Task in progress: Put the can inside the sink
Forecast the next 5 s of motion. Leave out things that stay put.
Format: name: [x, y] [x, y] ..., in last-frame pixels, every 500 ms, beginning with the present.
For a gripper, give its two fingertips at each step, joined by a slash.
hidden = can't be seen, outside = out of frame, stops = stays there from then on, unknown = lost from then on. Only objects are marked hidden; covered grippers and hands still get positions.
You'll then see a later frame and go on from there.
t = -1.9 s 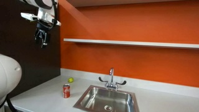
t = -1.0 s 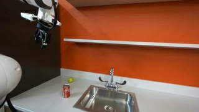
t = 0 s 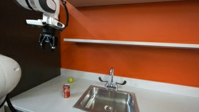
gripper: [53, 52]/[44, 50] [59, 56]/[50, 54] [62, 60]/[52, 58] [64, 64]/[54, 62] [66, 67]/[57, 65] [68, 72]/[58, 70] [68, 78]/[59, 76] [68, 84]/[59, 81] [68, 87]/[59, 84] [69, 87]/[60, 85] [70, 88]/[61, 86]

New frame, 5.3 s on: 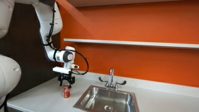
red Coca-Cola can: [67, 91] [67, 91] [67, 91] [68, 90] [72, 87] [75, 85] [81, 86] [87, 90] [92, 95] [95, 98] [96, 101]
gripper: [70, 88]/[61, 86] [71, 89]/[62, 87] [70, 89]/[63, 88] [71, 89]/[65, 88] [73, 82]/[68, 81] [77, 80]/[72, 78] [84, 85]/[79, 82] [90, 89]/[86, 86] [94, 94]/[90, 90] [97, 98]/[94, 94] [98, 100]/[94, 96]

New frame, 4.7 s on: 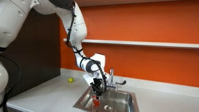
red Coca-Cola can: [96, 100] [96, 103] [96, 104] stops
gripper: [98, 99]/[94, 95] [98, 102]/[94, 98] [98, 104]/[95, 100] [99, 105]/[95, 101] [99, 105]/[95, 100] [99, 105]/[95, 99] [99, 102]/[94, 96] [97, 96]/[92, 91] [91, 90]/[85, 86] [84, 89]/[77, 85] [77, 90]/[69, 86]

